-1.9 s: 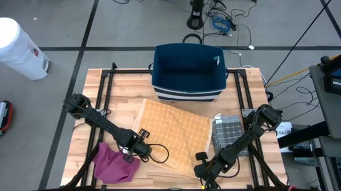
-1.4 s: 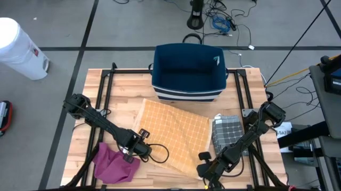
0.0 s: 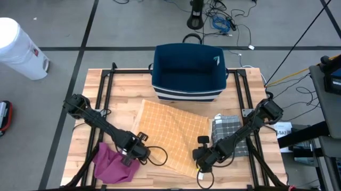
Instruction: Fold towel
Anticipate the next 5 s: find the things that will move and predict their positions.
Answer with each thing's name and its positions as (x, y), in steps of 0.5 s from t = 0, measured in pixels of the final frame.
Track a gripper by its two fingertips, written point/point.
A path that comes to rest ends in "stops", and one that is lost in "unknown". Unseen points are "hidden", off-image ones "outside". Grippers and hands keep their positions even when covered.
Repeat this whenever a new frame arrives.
orange checked towel: (172, 138) (175, 137) (179, 135) (180, 135) (180, 135) (180, 137) (180, 139) (179, 139) stops
robot's left gripper: (140, 150)/(137, 154) (134, 147)/(131, 152) (136, 140)/(133, 145) (149, 129)/(147, 134) (151, 118)/(151, 123) (153, 115)/(153, 120) (150, 116)/(150, 120) (150, 118)/(150, 119) (150, 119)/(150, 119) (147, 119)/(147, 119) (145, 116)/(145, 116)
robot's right gripper: (197, 156)/(197, 155) (200, 155)/(200, 154) (213, 145)/(213, 144) (200, 153)/(200, 152) (201, 154)/(201, 152) (199, 157)/(199, 156) (199, 158)/(199, 157) (200, 158)/(199, 157) (199, 161)/(199, 160) stops

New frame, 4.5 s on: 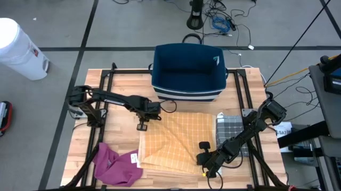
robot's left gripper: (147, 119)/(147, 119) (145, 116)/(145, 116) (147, 115)/(146, 120) (145, 144)/(142, 149) (144, 157)/(142, 163) (143, 159)/(141, 165) (140, 156)/(140, 157) (141, 160)/(141, 160) (137, 165)/(137, 165) (140, 169)/(140, 170) (141, 169)/(138, 172)

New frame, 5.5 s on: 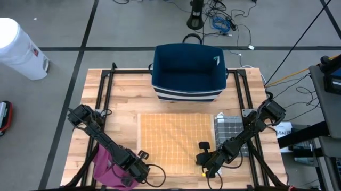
orange checked towel: (176, 144) (175, 141) (176, 137) (178, 136) (178, 136) (178, 136) (176, 134) (173, 133) stops
robot's left gripper: (140, 171)/(138, 174) (142, 167)/(139, 172) (143, 156)/(140, 161) (142, 156)/(139, 161) (142, 155)/(140, 160) (143, 155)/(140, 160) (143, 150)/(141, 155) (172, 150)/(170, 156) (185, 152)/(184, 158) (188, 147)/(187, 154) (188, 145)/(186, 153)
robot's right gripper: (198, 162)/(197, 161) (197, 161)/(197, 161) (195, 156)/(195, 155) (202, 158)/(202, 157) (209, 167)/(207, 162) (208, 163)/(208, 161) (206, 157)/(206, 157) (197, 158)/(197, 158) (193, 153)/(193, 153) (190, 148)/(190, 148) (187, 149)/(187, 149)

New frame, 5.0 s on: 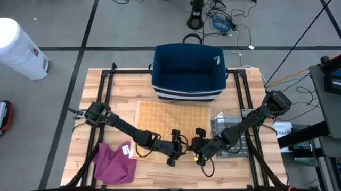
orange checked towel: (171, 132) (171, 132) (171, 132) (165, 136) (159, 140) (159, 141) (159, 141) (160, 140) (163, 136) (170, 136) (174, 131)
robot's left gripper: (188, 145)/(186, 153) (187, 144)/(186, 147) (184, 147)/(184, 148) (177, 158)/(176, 158) (165, 165)/(165, 165) (164, 167)/(164, 167) (164, 167)/(164, 167) (163, 163)/(163, 163) (169, 144)/(169, 144) (158, 135)/(158, 135) (152, 115)/(152, 115)
robot's right gripper: (187, 149)/(187, 149) (186, 149)/(186, 149) (187, 154)/(187, 152) (199, 160)/(198, 151) (208, 152)/(208, 145) (205, 146)/(204, 139) (202, 143)/(202, 138) (204, 140)/(204, 140) (207, 130)/(207, 130) (206, 130)/(206, 130) (212, 116)/(212, 116)

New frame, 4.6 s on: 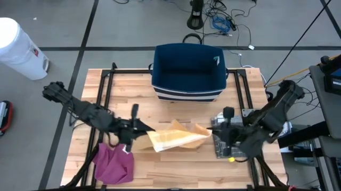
orange checked towel: (172, 136) (175, 129) (179, 122) (182, 115) (178, 131) (176, 138) (176, 142) (177, 145) (178, 147) (178, 146) (178, 141)
robot's left gripper: (156, 131)/(156, 132) (154, 108)/(154, 109) (159, 84)/(159, 84) (157, 110)/(157, 111) (152, 135)/(152, 136) (154, 152)/(154, 152) (157, 156)/(157, 156) (158, 158)/(157, 158) (159, 159)/(159, 159) (167, 156)/(167, 156) (165, 137)/(165, 137)
robot's right gripper: (207, 129)/(207, 129) (213, 111)/(213, 111) (218, 87)/(218, 87) (214, 121)/(214, 121) (209, 149)/(209, 149) (206, 159)/(206, 159) (208, 169)/(208, 169) (210, 187)/(210, 187) (208, 169)/(208, 169) (200, 154)/(200, 154) (201, 139)/(201, 139)

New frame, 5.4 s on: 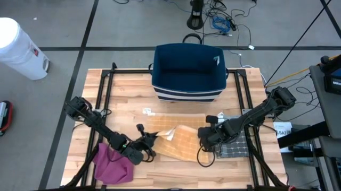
orange checked towel: (178, 137) (175, 132) (173, 127) (173, 127) (173, 127) (173, 127) (173, 127) (172, 127) (173, 130) (174, 137) (175, 143)
robot's left gripper: (161, 133)/(161, 133) (159, 131)/(159, 131) (155, 125)/(155, 125) (155, 125)/(155, 125) (155, 125)/(155, 126) (155, 127)/(155, 127) (153, 124)/(156, 128) (151, 120)/(155, 125) (157, 131)/(159, 136) (158, 140)/(158, 146) (156, 148)/(154, 154)
robot's right gripper: (203, 134)/(203, 134) (202, 126)/(202, 126) (202, 117)/(202, 117) (203, 113)/(205, 109) (201, 126)/(203, 120) (195, 134)/(197, 130) (195, 136)/(197, 132) (191, 140)/(192, 135) (193, 146)/(194, 141) (196, 152)/(197, 147) (201, 146)/(203, 142)

